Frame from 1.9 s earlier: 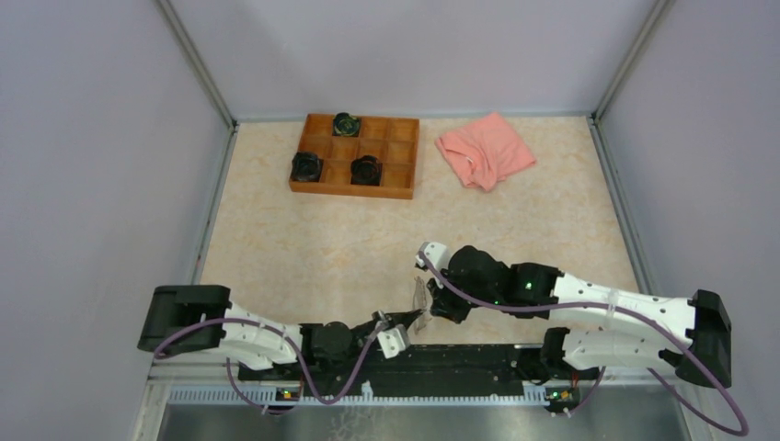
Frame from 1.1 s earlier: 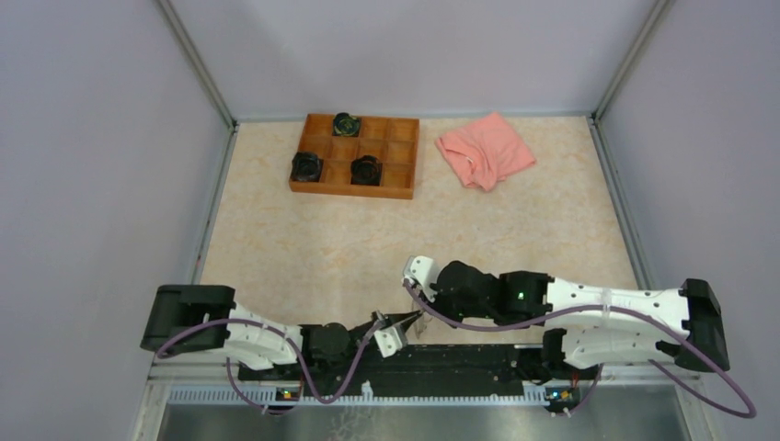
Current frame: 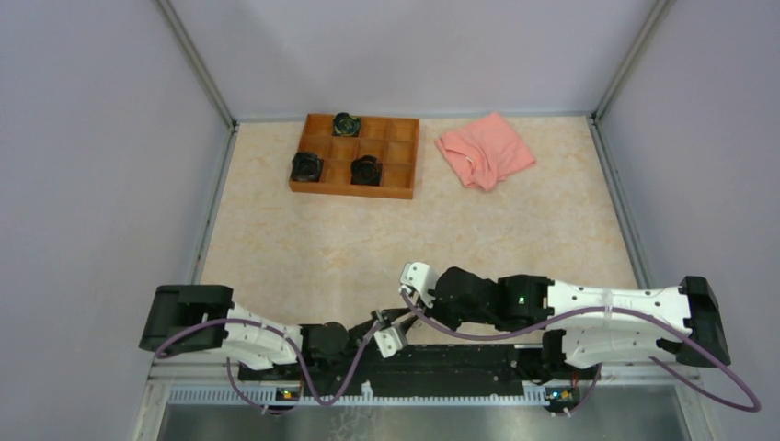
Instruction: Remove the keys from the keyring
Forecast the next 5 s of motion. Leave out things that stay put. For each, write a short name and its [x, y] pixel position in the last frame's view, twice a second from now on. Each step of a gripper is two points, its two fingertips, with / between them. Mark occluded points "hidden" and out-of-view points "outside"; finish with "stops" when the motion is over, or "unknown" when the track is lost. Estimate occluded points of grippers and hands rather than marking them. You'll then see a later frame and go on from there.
robot's right gripper: [427, 310]/[428, 308] [427, 310]/[428, 308] [431, 308]/[432, 307] [431, 309]/[431, 308] [430, 301]/[431, 300] [427, 300]/[428, 298] [422, 298]/[423, 296] [422, 297]/[422, 296] [422, 299]/[422, 298] [425, 298]/[425, 296] [428, 294]/[429, 292]

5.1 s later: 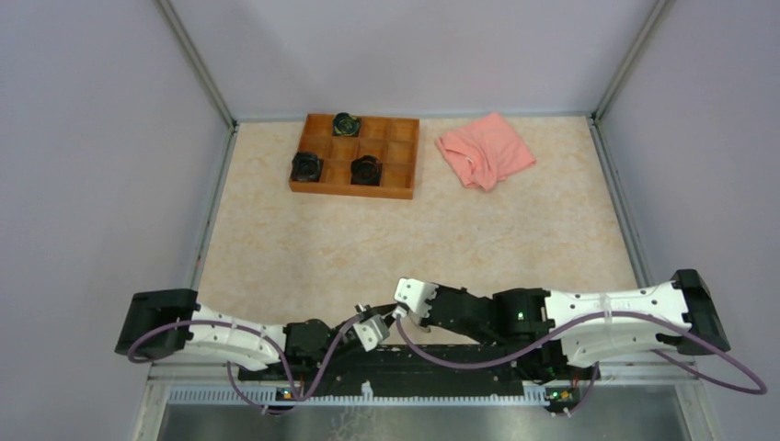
large grey metal keyring: [408, 318] [408, 317] [410, 317] [412, 317] [412, 315] [413, 313] [409, 309] [408, 305] [405, 291] [401, 269] [397, 262]
robot's left gripper: [412, 301]/[412, 301] [412, 298]/[416, 306] [412, 295]/[417, 303] [413, 293]/[418, 301] [417, 296]/[418, 298] [418, 295]/[418, 295] [417, 297]/[417, 297] [415, 297]/[415, 297] [408, 285]/[408, 285] [392, 255]/[392, 255] [394, 251]/[394, 251]
robot's right gripper: [427, 294]/[428, 293] [426, 290]/[427, 288] [425, 290]/[425, 288] [422, 292]/[423, 290] [422, 293]/[422, 291] [425, 292]/[426, 290] [427, 292]/[427, 290] [429, 292]/[430, 290] [442, 268]/[443, 267] [476, 258]/[477, 257] [462, 252]/[484, 253]

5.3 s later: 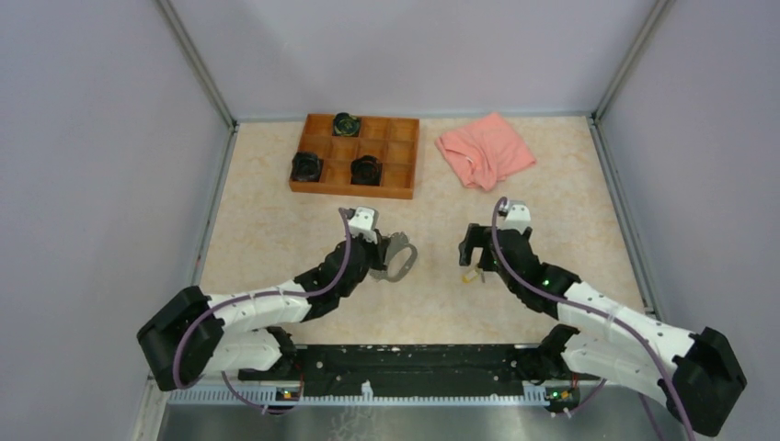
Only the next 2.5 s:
large grey metal keyring: [394, 258] [385, 271] stops
robot's left gripper: [388, 239]/[388, 239] [380, 245]/[389, 247] [373, 222]/[404, 234] [356, 225]/[389, 234] stops
robot's right gripper: [461, 244]/[497, 246] [474, 230]/[510, 232] [481, 224]/[520, 225] [498, 219]/[536, 221] stops

